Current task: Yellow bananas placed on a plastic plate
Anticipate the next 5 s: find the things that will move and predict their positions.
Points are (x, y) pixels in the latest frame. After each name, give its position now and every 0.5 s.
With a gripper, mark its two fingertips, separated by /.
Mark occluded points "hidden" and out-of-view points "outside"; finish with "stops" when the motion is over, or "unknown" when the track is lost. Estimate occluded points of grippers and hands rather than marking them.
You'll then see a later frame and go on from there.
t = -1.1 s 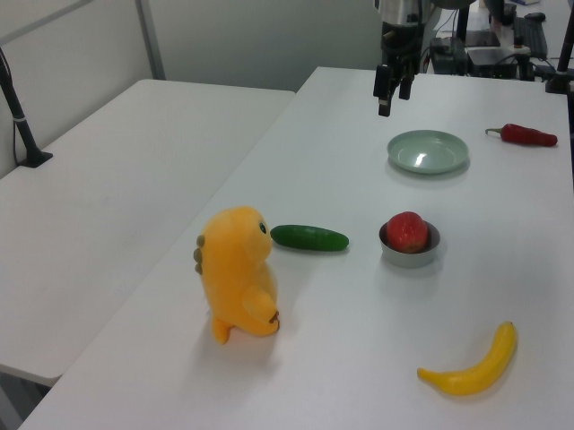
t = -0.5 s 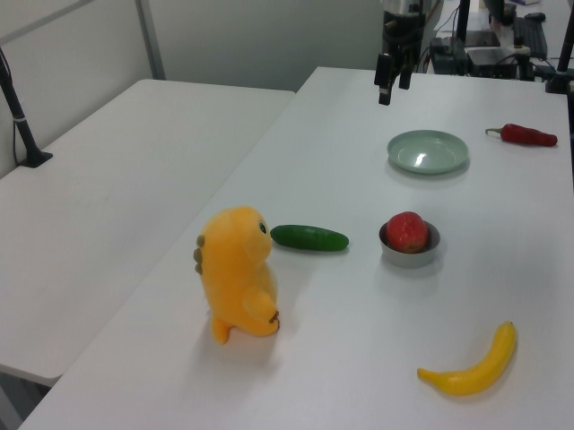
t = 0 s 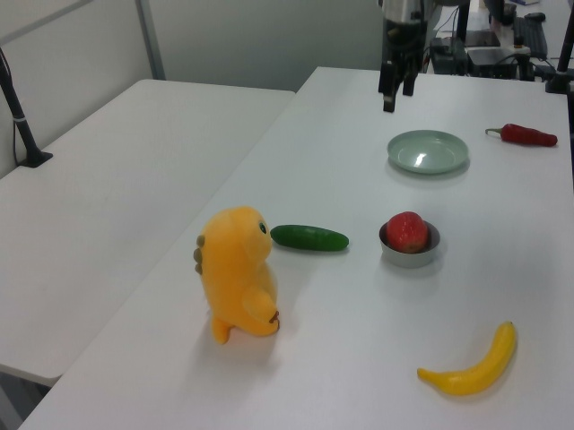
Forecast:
yellow banana: (479, 369) (479, 369) (479, 369) (479, 369) (479, 369) (479, 369) (477, 367) (457, 333) (420, 234) (419, 152) (426, 135)
gripper: (407, 98)/(390, 113) (408, 142)/(401, 164) (435, 210)/(453, 240) (463, 261)/(505, 291) (469, 321)/(515, 353) (473, 337)/(519, 367) (484, 352)/(509, 369) (479, 347)/(493, 356) (431, 231)/(437, 241) (417, 144)/(416, 152) (430, 134)/(426, 141)

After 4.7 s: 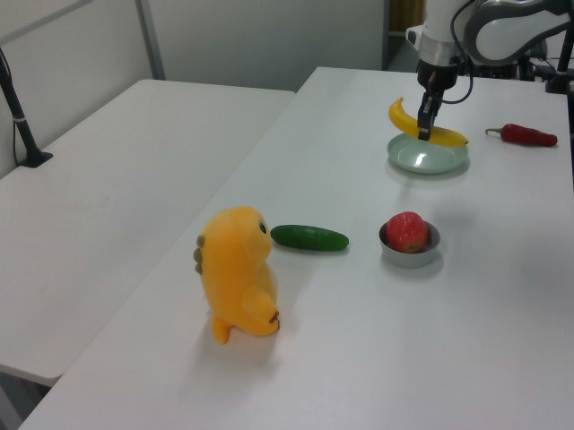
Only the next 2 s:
yellow banana: (424, 129) (427, 139) (425, 151) stops
gripper: (426, 131)/(423, 138) (430, 140)/(426, 147) (433, 141)/(425, 151) (432, 118)/(416, 137) (424, 89)/(408, 104)

